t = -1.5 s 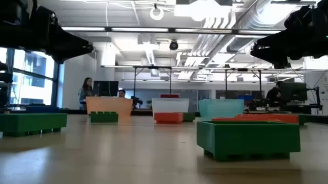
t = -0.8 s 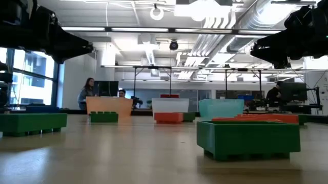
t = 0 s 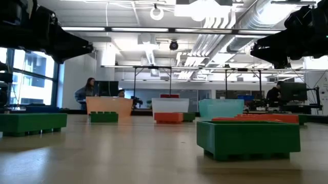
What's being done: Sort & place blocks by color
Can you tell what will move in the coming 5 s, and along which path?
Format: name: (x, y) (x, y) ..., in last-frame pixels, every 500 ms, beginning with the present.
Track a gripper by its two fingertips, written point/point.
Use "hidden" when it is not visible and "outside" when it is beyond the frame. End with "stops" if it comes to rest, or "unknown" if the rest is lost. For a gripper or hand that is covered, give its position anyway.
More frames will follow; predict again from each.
robot's right gripper: (257, 44)/(250, 54) (257, 44)/(250, 54) (257, 44)/(250, 54) (256, 44)/(250, 54) (256, 44)/(250, 54) (257, 44)/(250, 54) (256, 44)/(250, 54) (257, 44)/(250, 54) (257, 44)/(250, 54) (256, 42)/(251, 55) (257, 22)/(251, 37)

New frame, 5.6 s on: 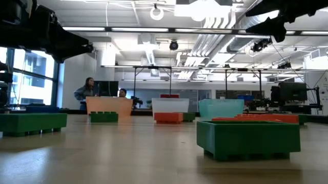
orange block: (251, 121) (251, 121) (251, 121) (251, 121) (251, 121) (251, 121) (245, 114) (232, 98) (219, 81) (214, 75) (218, 85)
robot's right gripper: (244, 18)/(244, 32) (231, 30)/(236, 42) (235, 70)/(246, 76) (240, 99)/(251, 100) (239, 113)/(250, 112) (243, 126)/(252, 124) (242, 124)/(247, 123) (218, 100)/(222, 99) (204, 78)/(207, 76) (210, 72)/(213, 70) (212, 85)/(216, 84)

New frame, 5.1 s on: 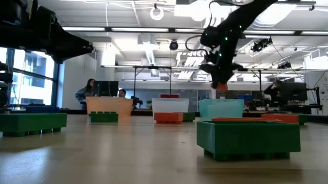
orange block: (219, 86) (221, 99) hidden hidden hidden hidden hidden hidden hidden hidden hidden
blue block: (43, 113) (43, 113) (43, 113) (43, 113) (43, 113) (43, 113) (43, 113) (43, 113) (43, 113) (50, 111) (73, 96)
robot's left gripper: (90, 50)/(90, 45) (90, 50)/(90, 45) (89, 46)/(90, 41) (87, 43)/(90, 39) (73, 64)/(81, 59) (61, 85)/(71, 83) (52, 96)/(63, 97) (43, 106)/(53, 111) (39, 115)/(43, 119) (49, 114)/(50, 115) (83, 97)/(85, 97)
robot's right gripper: (214, 89)/(218, 89) (216, 101)/(221, 101) (212, 100)/(222, 101) (209, 80)/(219, 82) (207, 78)/(217, 79) (207, 78)/(217, 79) (207, 78)/(216, 79) (207, 78)/(216, 79) (207, 78)/(216, 79) (205, 76)/(214, 77) (197, 71)/(206, 73)

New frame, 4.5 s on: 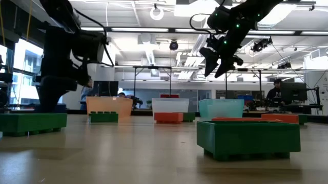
blue block: (50, 111) (73, 96) (96, 82) (109, 80) (106, 90) (105, 90) hidden hidden hidden hidden hidden
robot's left gripper: (49, 114)/(50, 115) (83, 97)/(85, 97) (116, 70)/(118, 69) (108, 84)/(111, 83) (108, 91)/(111, 90) (107, 93)/(111, 93) (108, 92)/(115, 91) (116, 73)/(122, 70) (125, 61)/(129, 56) (124, 58)/(127, 50) (121, 55)/(123, 45)
robot's right gripper: (205, 76)/(214, 77) (197, 71)/(206, 73) (189, 64)/(198, 68) (187, 57)/(195, 63) (187, 57)/(196, 62) (187, 57)/(195, 62) (188, 54)/(195, 60) (190, 47)/(194, 54) (196, 37)/(197, 48) (202, 11)/(198, 32) outside/(193, 11)

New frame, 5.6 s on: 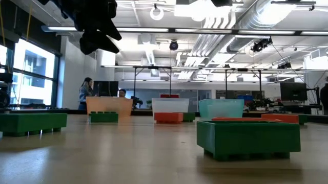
green block: (249, 140) (249, 140) (247, 139) (245, 138) (217, 110) (165, 59) (165, 65) (167, 76) (170, 86) hidden hidden
robot's left gripper: (121, 54)/(123, 45) (121, 55)/(123, 45) (120, 55)/(123, 45) (121, 55)/(123, 45) (121, 55)/(123, 45) (122, 55)/(126, 51) (117, 54)/(122, 55) (113, 61)/(119, 62) (119, 65)/(124, 62) (114, 70)/(118, 68) (113, 71)/(116, 68)
robot's right gripper: outside outside/(194, 34) (237, 89)/(202, 97) (254, 157)/(221, 143) (230, 137)/(215, 134) (158, 62)/(157, 61) (164, 79)/(164, 76) (171, 91)/(172, 88) (165, 87)/(168, 87) (167, 93)/(171, 93) (170, 103)/(174, 102)

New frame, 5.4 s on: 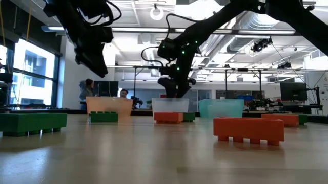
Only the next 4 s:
robot's left gripper: (104, 76)/(107, 74) (78, 75)/(77, 71) (37, 80)/(26, 75) outside outside outside outside outside (8, 117)/outside
robot's right gripper: (168, 102)/(176, 100) (164, 78)/(171, 78) (167, 74)/(173, 73) (167, 74)/(174, 72) (167, 74)/(174, 72) (167, 74)/(174, 72) (167, 74)/(174, 72) (168, 73)/(175, 71) (170, 42)/(176, 44)

